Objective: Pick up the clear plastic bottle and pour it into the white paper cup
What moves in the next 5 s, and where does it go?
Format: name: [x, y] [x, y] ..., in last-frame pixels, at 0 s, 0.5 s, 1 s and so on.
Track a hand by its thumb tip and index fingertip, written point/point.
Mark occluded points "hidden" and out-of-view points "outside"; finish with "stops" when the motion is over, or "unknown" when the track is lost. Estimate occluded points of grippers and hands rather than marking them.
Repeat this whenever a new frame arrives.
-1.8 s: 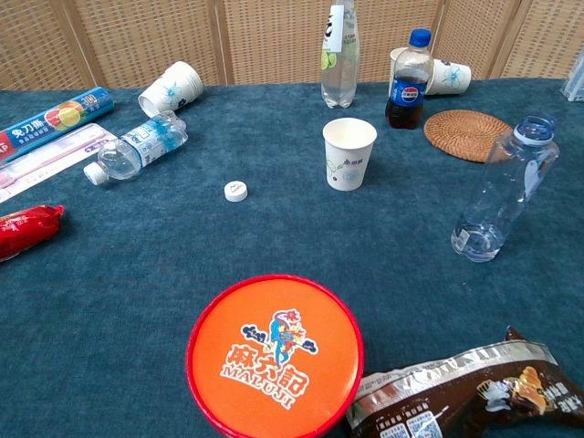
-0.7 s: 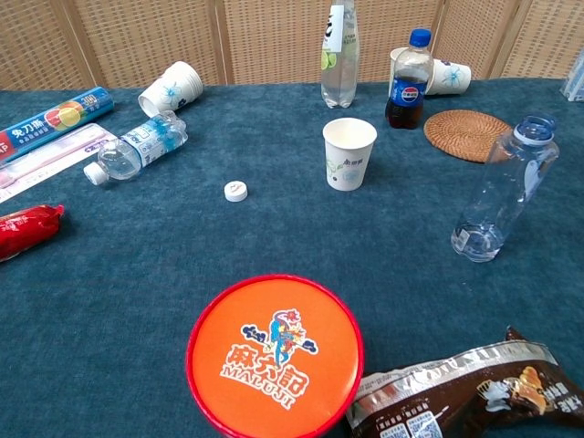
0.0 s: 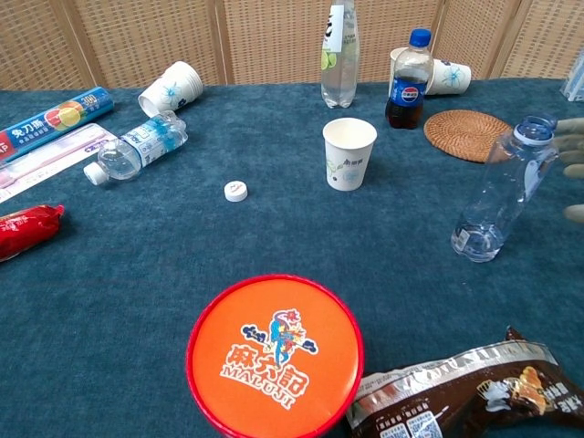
clear uncapped plastic bottle: [505, 189] [505, 188] [507, 191] [510, 191] [508, 178] [501, 149] [475, 120] [451, 110] [448, 106] [449, 101] [445, 99]
five-fingered robot hand: [566, 213]/[545, 126] [528, 218]/[511, 140] [503, 216]/[491, 160] [499, 204]/[492, 176] [496, 193]/[489, 165] [489, 165]/[483, 134] [463, 136]/[461, 104] [440, 125]/[439, 94] [435, 121]/[436, 90] [437, 119]/[440, 85] [433, 118]/[435, 80]

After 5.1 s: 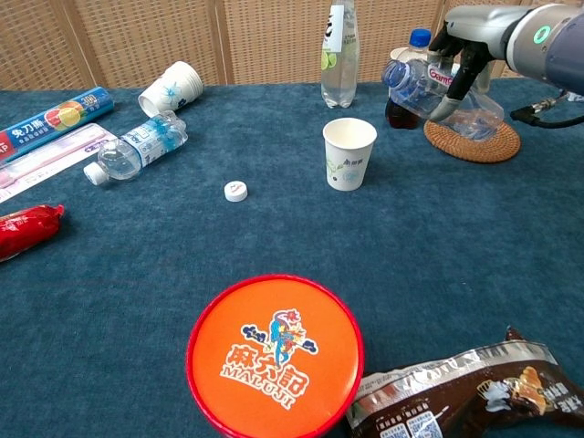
clear uncapped plastic bottle: [444, 99] [440, 95] [425, 93] [420, 95] [422, 92] [433, 87] [434, 87] [428, 87] [427, 96] [435, 93] [475, 72]
five-fingered robot hand: [432, 118]/[433, 78] [428, 114]/[425, 71] [414, 115]/[407, 71] [412, 120]/[401, 73] [419, 115]/[405, 71] [432, 109]/[415, 68] [435, 108]/[415, 68] [431, 109]/[410, 69] [422, 119]/[410, 74] [423, 113]/[423, 70] [457, 88]/[465, 51]

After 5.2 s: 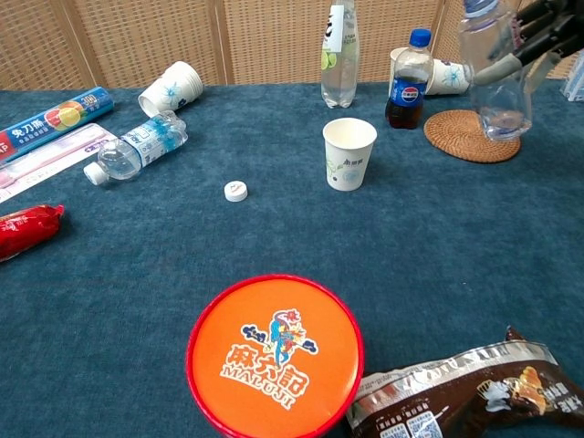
clear uncapped plastic bottle: [495, 65] [537, 71] [561, 87] [560, 106] [551, 122] [543, 135] [542, 142] [539, 140] stops
five-fingered robot hand: [475, 80]/[485, 44] [523, 78]/[535, 59] [552, 96]/[560, 78] [550, 116]/[558, 98] [538, 131]/[547, 114] [528, 142]/[537, 125] [529, 150]/[534, 132] [533, 151]/[532, 127] [534, 153]/[530, 125] [542, 155]/[535, 124] [551, 157]/[538, 120]

